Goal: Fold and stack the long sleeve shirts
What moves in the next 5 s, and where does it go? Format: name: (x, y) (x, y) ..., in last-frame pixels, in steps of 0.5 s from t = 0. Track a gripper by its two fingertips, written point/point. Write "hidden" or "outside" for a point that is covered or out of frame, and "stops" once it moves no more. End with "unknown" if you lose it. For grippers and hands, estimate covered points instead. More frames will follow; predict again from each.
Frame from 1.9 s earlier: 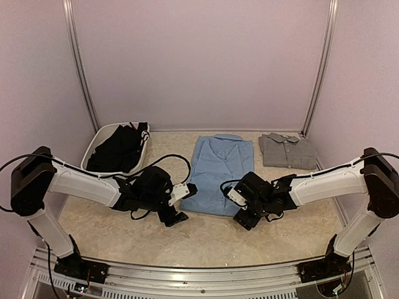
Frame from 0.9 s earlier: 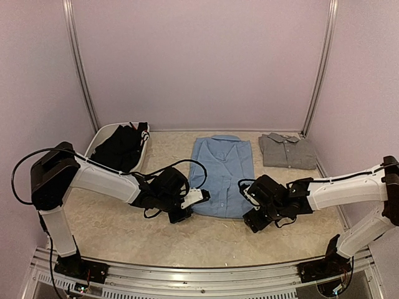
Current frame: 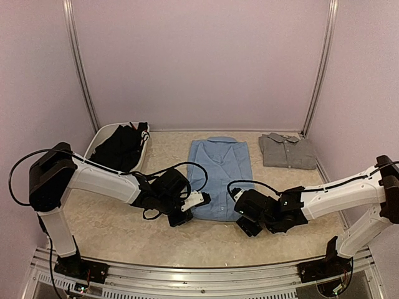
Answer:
blue long sleeve shirt: (220, 180) (220, 181) (218, 182) (218, 193) (219, 204) (221, 206) (225, 202) (228, 199) (226, 200) (222, 207) (218, 209)
robot's left gripper: (191, 218)/(191, 218) (190, 219)/(190, 219) (188, 220)/(189, 221) (186, 222)/(187, 223) (181, 244)/(182, 244) (186, 238)/(187, 238) (197, 199)/(197, 199) (202, 192)/(202, 192) (194, 200)/(194, 201) (181, 215)/(181, 215) (183, 197)/(183, 197)
robot's right gripper: (241, 222)/(257, 208) (240, 229)/(250, 216) (239, 226)/(249, 214) (241, 222)/(241, 222) (236, 244)/(236, 244) (243, 245)/(243, 244) (250, 218)/(250, 218) (249, 211)/(250, 211) (245, 221)/(245, 221) (238, 234)/(239, 234) (239, 219)/(239, 219)

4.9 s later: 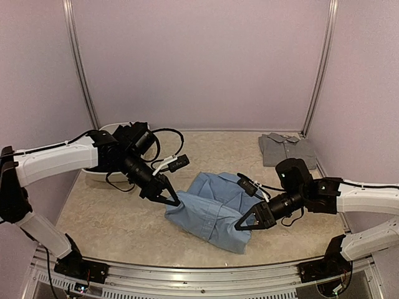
blue long sleeve shirt: (216, 211) (225, 201) (229, 196) (232, 191) (237, 182) (244, 173) (246, 174) (246, 173) (246, 173) (245, 175) (243, 177)
robot's left gripper: (178, 203)/(178, 203) (198, 187)/(199, 187) (205, 185)/(205, 185) (204, 172)/(211, 172) (201, 146)/(211, 150) (199, 154)/(209, 157) (208, 158)/(218, 162) (224, 167)/(234, 173) (213, 173)/(226, 179) (209, 167)/(223, 174) (207, 171)/(221, 178)
robot's right gripper: (237, 227)/(237, 227) (246, 207)/(246, 207) (249, 198)/(249, 198) (254, 191)/(254, 191) (255, 178)/(255, 178) (268, 167)/(268, 168) (272, 174)/(272, 174) (271, 163)/(272, 169) (275, 156)/(282, 163) (256, 158)/(265, 160) (251, 167)/(259, 168)

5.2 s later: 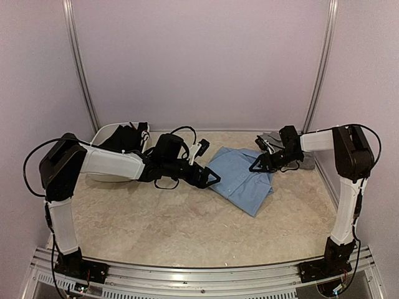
blue long sleeve shirt: (241, 178) (231, 192) (211, 208) (209, 200) (210, 195) (213, 192) stops
robot's left gripper: (205, 172)/(220, 180) (195, 171)/(211, 179) (168, 160)/(186, 166) (162, 157)/(181, 162) (161, 156)/(180, 161) (162, 156)/(180, 161) (171, 162)/(189, 169) (182, 176)/(199, 185) (187, 179)/(204, 188) (190, 192)/(207, 203) (195, 182)/(213, 194)
robot's right gripper: (250, 170)/(256, 171) (241, 186)/(242, 186) (223, 197)/(223, 197) (214, 182)/(214, 183) (218, 177)/(218, 178) (227, 171)/(227, 172) (228, 173)/(229, 178) (240, 155)/(246, 158) (230, 176)/(236, 177) (234, 182)/(241, 182) (238, 166)/(245, 165)

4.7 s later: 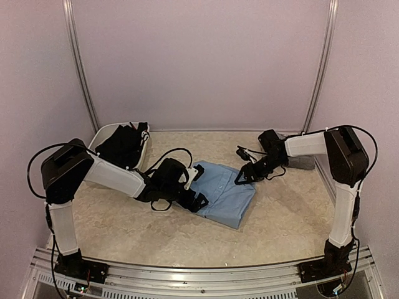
robot's left gripper: (190, 191)/(207, 203) (204, 164)/(222, 175) (208, 166)/(224, 174) (205, 173)/(220, 179) (204, 172)/(220, 179) (195, 148)/(216, 156) (181, 166)/(201, 174) (193, 182)/(212, 195) (209, 181)/(226, 195) (209, 192)/(226, 207) (209, 191)/(226, 207)
robot's right gripper: (236, 182)/(243, 182) (238, 160)/(246, 158) (235, 179)/(241, 178) (235, 180)/(241, 180) (238, 181)/(245, 180) (231, 163)/(237, 160) (219, 174)/(225, 172) (220, 176)/(229, 172) (230, 159)/(241, 156) (226, 167)/(235, 168) (234, 167)/(238, 171)

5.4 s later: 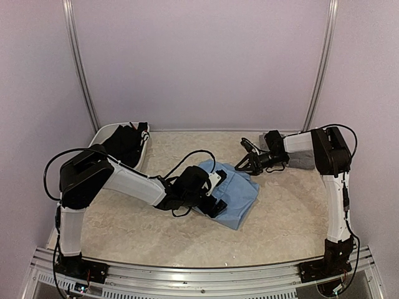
blue long sleeve shirt: (223, 194) (222, 195) (221, 196) (220, 199) (231, 172) (235, 164) (220, 180) (218, 183) (230, 179) (241, 179) (236, 184)
robot's left gripper: (209, 191)/(226, 206) (206, 193)/(222, 209) (205, 194)/(221, 210) (203, 194)/(220, 210) (189, 159)/(212, 170) (154, 146)/(178, 149) (134, 146)/(159, 147) (129, 147)/(154, 148) (136, 152)/(161, 154) stops
robot's right gripper: (235, 169)/(239, 174) (230, 177)/(233, 180) (224, 181)/(227, 183) (224, 185)/(224, 186) (237, 162)/(238, 162) (240, 137)/(241, 136) (211, 188)/(211, 187) (205, 190)/(207, 188) (253, 141)/(254, 140) (253, 154)/(254, 153) (220, 175)/(222, 173)

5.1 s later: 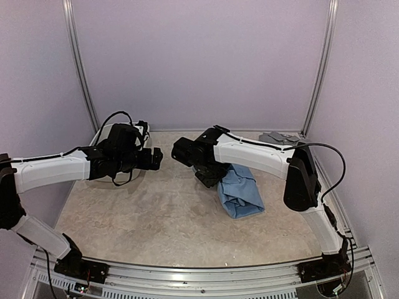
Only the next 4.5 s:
blue long sleeve shirt: (234, 186) (228, 191) (224, 195) (222, 194) (221, 192) (221, 192) (218, 192) (215, 192) stops
robot's left gripper: (137, 153)/(162, 156) (136, 154)/(160, 157) (133, 153)/(157, 156) (131, 153)/(155, 155) (150, 158)/(171, 160) (193, 186)/(213, 195) (189, 194)/(207, 206) (181, 191)/(198, 208) (172, 166)/(192, 172) (171, 184)/(190, 185)
robot's right gripper: (218, 177)/(221, 174) (205, 186)/(213, 178) (186, 203)/(197, 193) (183, 208)/(199, 193) (204, 185)/(221, 175) (233, 177)/(246, 174) (234, 189)/(247, 186) (229, 170)/(245, 167) (225, 169)/(240, 170) (227, 169)/(236, 173)

